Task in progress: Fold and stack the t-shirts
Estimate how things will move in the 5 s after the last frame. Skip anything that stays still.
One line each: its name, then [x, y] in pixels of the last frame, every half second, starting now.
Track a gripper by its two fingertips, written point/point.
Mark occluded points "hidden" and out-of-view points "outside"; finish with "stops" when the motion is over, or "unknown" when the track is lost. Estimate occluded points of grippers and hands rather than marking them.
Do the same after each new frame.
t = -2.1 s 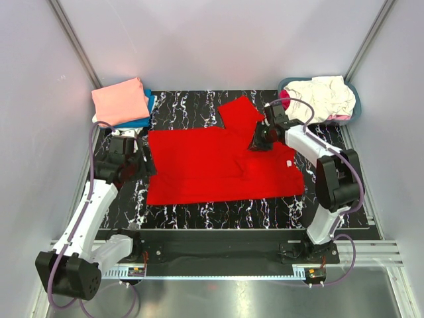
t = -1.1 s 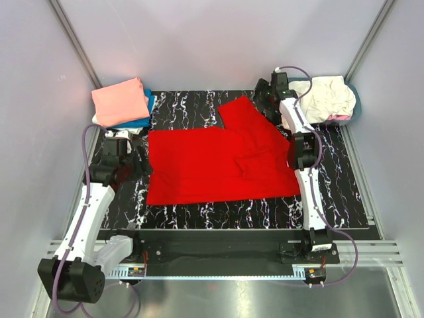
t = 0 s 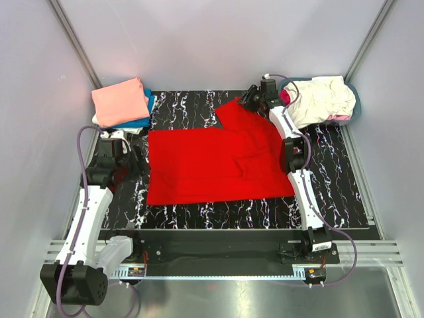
red t-shirt: [223, 160] [223, 160] [224, 160] [223, 162] [222, 165] [221, 168] [221, 169] [221, 170] [221, 169] [221, 167] [222, 165]
robot's left gripper: [133, 173]/[149, 168] [133, 173]/[149, 168] [132, 173]/[147, 167] [132, 174]/[147, 168] [141, 145]/[153, 139] [146, 138]/[158, 133] [148, 137]/[160, 131] [144, 140]/[157, 133] [142, 132]/[154, 123] [150, 134]/[157, 129] [155, 132]/[155, 132]
robot's right gripper: [237, 103]/[242, 106] [243, 106]/[243, 106] [245, 96]/[245, 96] [242, 114]/[242, 114] [251, 133]/[251, 133] [252, 147]/[252, 147] [256, 149]/[256, 149] [259, 155]/[259, 155] [259, 155]/[259, 155] [259, 155]/[259, 155] [259, 151]/[259, 151]

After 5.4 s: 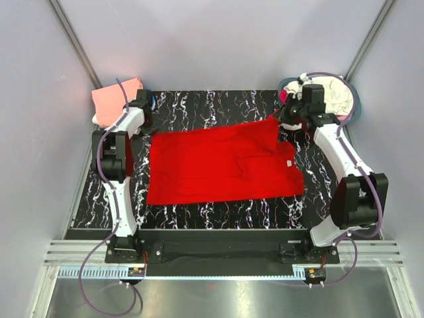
red t-shirt: [223, 164] [224, 162] [225, 161] [225, 166] [225, 172] [225, 173] [225, 174] [225, 174] [217, 165] [213, 164] [216, 161]
robot's left gripper: [153, 133]/[153, 133] [149, 129]/[149, 129] [149, 130]/[149, 130] [149, 137]/[149, 137] [148, 148]/[148, 148] [148, 153]/[148, 153] [134, 159]/[143, 154] [158, 163]/[165, 161] [170, 176]/[176, 175] [198, 203]/[204, 202] [204, 235]/[213, 235]
robot's right gripper: [274, 116]/[274, 116] [280, 113]/[280, 113] [270, 98]/[270, 98] [277, 118]/[277, 118] [283, 137]/[283, 137] [282, 159]/[282, 159] [284, 167]/[292, 172] [269, 177]/[278, 183] [248, 144]/[258, 149] [214, 119]/[223, 124] [214, 110]/[222, 117]

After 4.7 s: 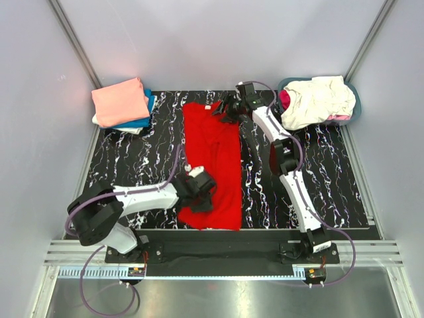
red t-shirt: [213, 165] [218, 160] [218, 160] [218, 160] [218, 160] [218, 160] [218, 160] [218, 162] [218, 164] [217, 155] [217, 147]
robot's left gripper: [205, 210]/[212, 209] [202, 232]/[211, 232] [190, 216]/[207, 214] [168, 211]/[188, 204] [176, 217]/[194, 210] [180, 219]/[195, 212] [188, 221]/[196, 217] [194, 221]/[194, 221] [199, 224]/[199, 224] [190, 192]/[190, 192] [192, 167]/[192, 167]
robot's right gripper: [213, 116]/[221, 122] [216, 108]/[224, 115] [224, 96]/[238, 105] [246, 182]/[262, 189] [250, 213]/[259, 218] [245, 215]/[248, 216] [247, 216]/[247, 216] [248, 215]/[248, 215] [255, 217]/[255, 217] [246, 181]/[246, 181] [247, 157]/[247, 157]

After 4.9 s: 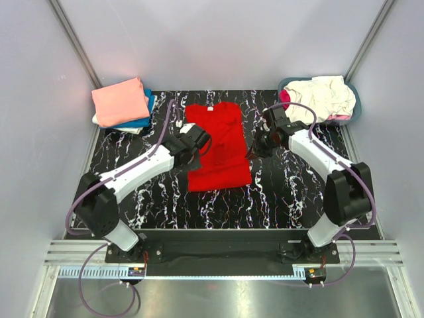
red t-shirt: [217, 147] [217, 146] [217, 145] [217, 145] [217, 145] [217, 145] [217, 145] [217, 146] [216, 154] [221, 170] [221, 167]
robot's left gripper: [191, 167]/[191, 167] [192, 162]/[192, 162] [192, 158]/[192, 158] [176, 126]/[185, 125] [174, 179]/[183, 177] [179, 191]/[186, 189] [183, 189]/[193, 185] [192, 184]/[193, 183] [193, 193]/[193, 193] [193, 209]/[193, 209] [187, 179]/[187, 178]
robot's right gripper: [247, 158]/[247, 158] [245, 154]/[245, 154] [243, 149]/[244, 149] [247, 132]/[259, 137] [248, 180]/[259, 187] [245, 177]/[250, 181] [247, 179]/[247, 179] [246, 178]/[246, 178] [251, 191]/[251, 191] [256, 205]/[256, 205] [258, 179]/[258, 179]

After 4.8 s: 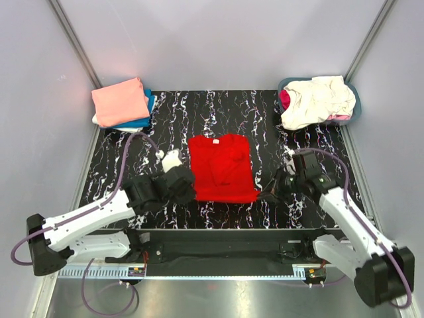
red t-shirt: [222, 170] [221, 164] [220, 150] [219, 139] [215, 138] [215, 138] [219, 147] [223, 168] [225, 180] stops
robot's left gripper: [194, 192]/[194, 192] [186, 168]/[187, 168] [192, 142]/[192, 142] [191, 131]/[194, 130] [180, 134]/[196, 125] [179, 145]/[196, 136] [192, 145]/[208, 138] [193, 186]/[213, 183] [176, 186]/[195, 180] [183, 178]/[199, 172] [199, 171]/[199, 171]
robot's right gripper: [259, 196]/[259, 196] [256, 167]/[256, 167] [253, 138]/[253, 138] [242, 124]/[246, 128] [243, 115]/[255, 127] [231, 133]/[236, 136] [233, 147]/[236, 149] [241, 173]/[254, 179] [236, 177]/[252, 183] [233, 206]/[246, 210] [231, 205]/[244, 210]

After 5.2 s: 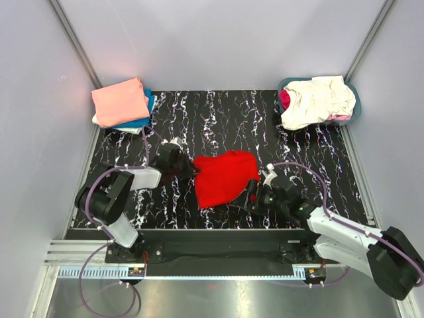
red t-shirt: [226, 180] [192, 153] [170, 128] [148, 107] [143, 101] [135, 94] [129, 90] [128, 89] [131, 86] [128, 85] [125, 97]
robot's left gripper: [198, 171]/[198, 171] [176, 132]/[176, 132] [155, 115]/[155, 115] [141, 87]/[141, 87] [126, 74]/[127, 74] [114, 71]/[114, 70] [111, 70]/[111, 70] [110, 67]/[110, 67] [115, 65]/[115, 64] [111, 64]/[111, 64] [99, 77]/[99, 76]

